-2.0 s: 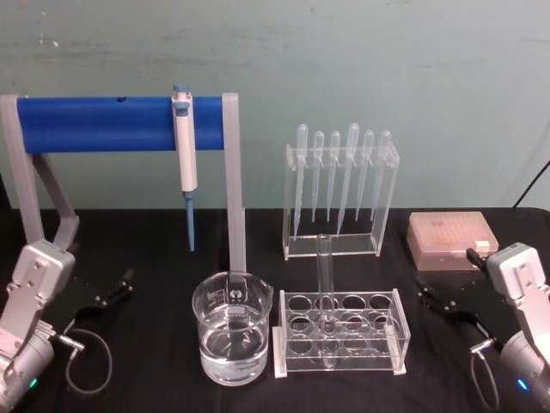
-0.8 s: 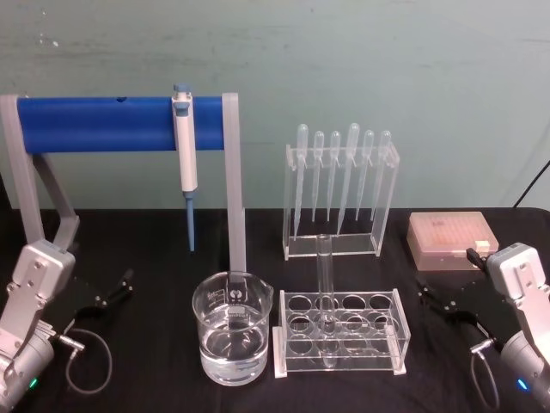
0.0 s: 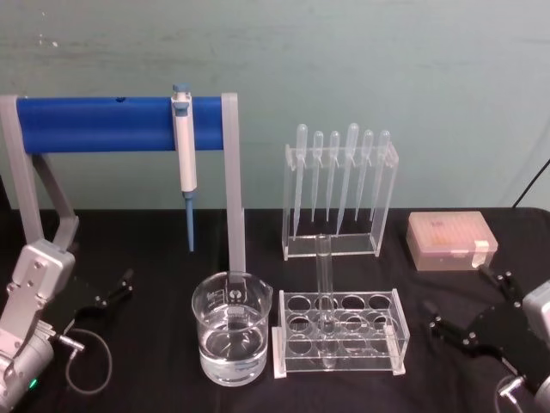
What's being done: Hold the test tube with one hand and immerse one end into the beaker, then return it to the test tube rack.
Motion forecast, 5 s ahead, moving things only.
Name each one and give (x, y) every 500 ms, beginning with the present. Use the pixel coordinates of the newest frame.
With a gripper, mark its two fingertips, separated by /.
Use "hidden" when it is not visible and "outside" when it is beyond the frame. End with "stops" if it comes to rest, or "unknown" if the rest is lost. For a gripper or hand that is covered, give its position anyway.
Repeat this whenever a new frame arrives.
glass test tube: (327, 302) (327, 302) (327, 302) (327, 302) (327, 302) (330, 285) (338, 251) (344, 240) (345, 239) (334, 230) (295, 214)
robot's right gripper: (431, 306)/(481, 271) (353, 293)/(398, 257) (313, 280)/(350, 252) (301, 278)/(333, 254) (310, 270)/(327, 257) (319, 258)/(328, 251) (332, 213)/(342, 204) (337, 210)/(348, 201) (336, 210)/(347, 201) (332, 206)/(343, 196) (281, 185)/(292, 174)

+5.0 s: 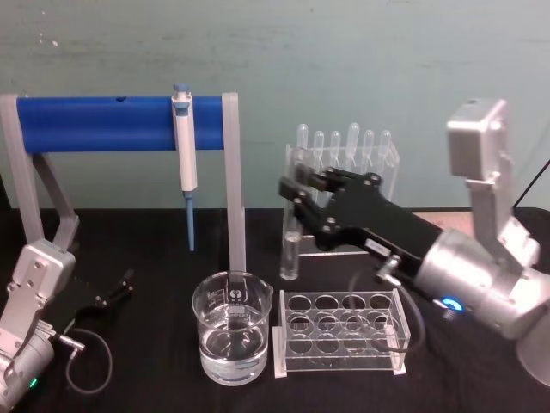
glass test tube: (295, 214) (248, 229) (233, 265) (235, 298) (235, 307) stops
robot's right gripper: (281, 185)/(292, 174) (224, 193)/(235, 183) (222, 236)/(232, 226) (225, 272)/(235, 262) (224, 284)/(234, 273) (225, 281)/(235, 270) stops

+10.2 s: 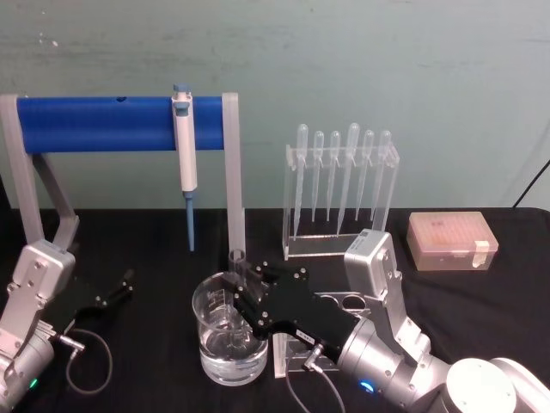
glass test tube: (237, 304) (237, 304) (237, 304) (237, 304) (237, 304) (237, 304) (237, 304) (237, 304) (237, 304) (238, 291) (240, 271)
robot's right gripper: (227, 279)/(237, 268) (227, 279)/(237, 268) (227, 279)/(237, 268) (227, 279)/(237, 268) (227, 279)/(237, 268) (227, 279)/(237, 268) (227, 279)/(237, 268) (227, 279)/(237, 268) (227, 279)/(237, 268) (227, 279)/(237, 268) (230, 242)/(241, 231)

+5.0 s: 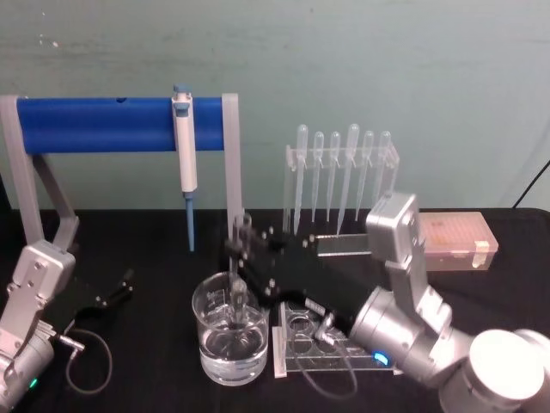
glass test tube: (240, 271) (277, 207) (345, 240) (338, 256) (335, 266) (336, 265) (337, 262) (336, 276) (335, 293) (334, 309) (336, 318)
robot's right gripper: (230, 242)/(241, 231) (284, 175)/(295, 165) (342, 213)/(353, 204) (333, 232)/(344, 223) (330, 245)/(341, 236) (331, 248)/(342, 239) (331, 242)/(342, 233) (334, 256)/(345, 247) (332, 277)/(342, 268) (322, 289)/(338, 275) (334, 259)/(373, 228)

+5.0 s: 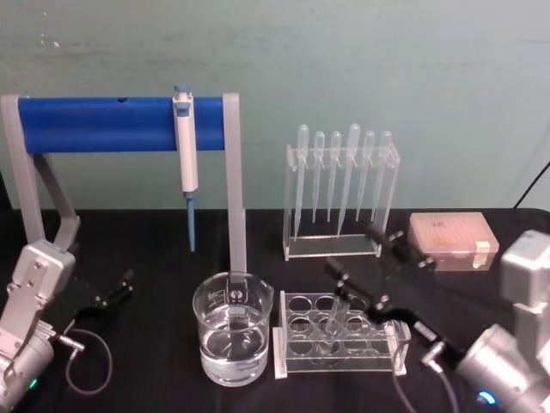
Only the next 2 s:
robot's right gripper: (334, 259)/(373, 228) (421, 249)/(476, 222) (438, 285)/(493, 259) (437, 294)/(491, 268) (437, 294)/(491, 267)

